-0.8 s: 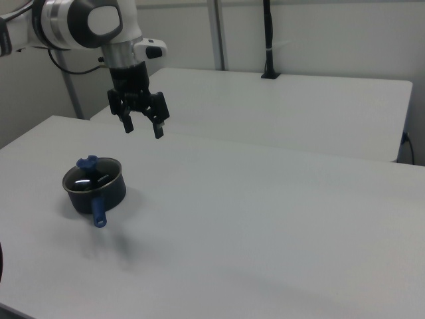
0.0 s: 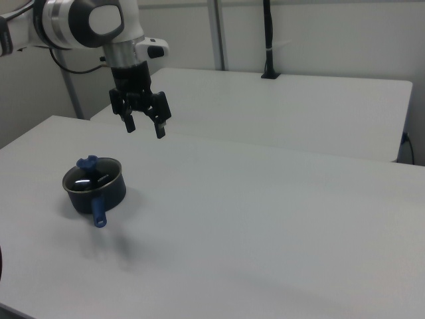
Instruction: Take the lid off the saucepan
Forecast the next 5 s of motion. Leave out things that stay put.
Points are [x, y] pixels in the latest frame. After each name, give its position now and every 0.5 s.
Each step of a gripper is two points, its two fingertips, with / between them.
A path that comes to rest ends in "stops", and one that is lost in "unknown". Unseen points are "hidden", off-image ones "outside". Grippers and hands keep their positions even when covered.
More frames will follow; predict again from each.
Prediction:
glass lid with blue knob: [92, 173] [92, 173] [92, 173] [92, 173] [92, 173] [91, 172] [92, 169] [94, 163] [110, 163] [152, 174] [180, 184]
gripper: [161, 137]/[134, 132] [160, 140]/[133, 136] [142, 145]/[115, 140] [106, 156]/[91, 147] [91, 160]/[81, 150] [95, 168]/[87, 157] [93, 166]/[87, 159] [94, 163]/[87, 157] [116, 153]/[108, 146] [171, 161]/[163, 153] [188, 184]/[179, 176]

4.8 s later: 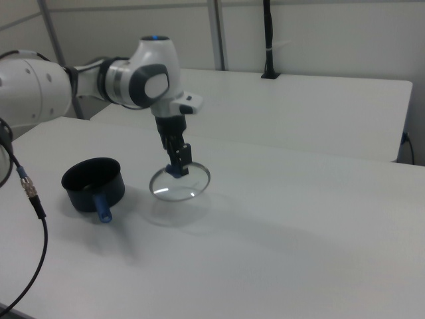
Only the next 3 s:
glass lid with blue knob: [179, 181] [182, 191] [185, 200] stops
gripper: [185, 175]/[176, 167] [190, 189]/[181, 181] [191, 196]/[182, 188] [192, 196]/[181, 187] [176, 178]/[161, 167] [138, 142]/[119, 134] [125, 132]/[100, 128]

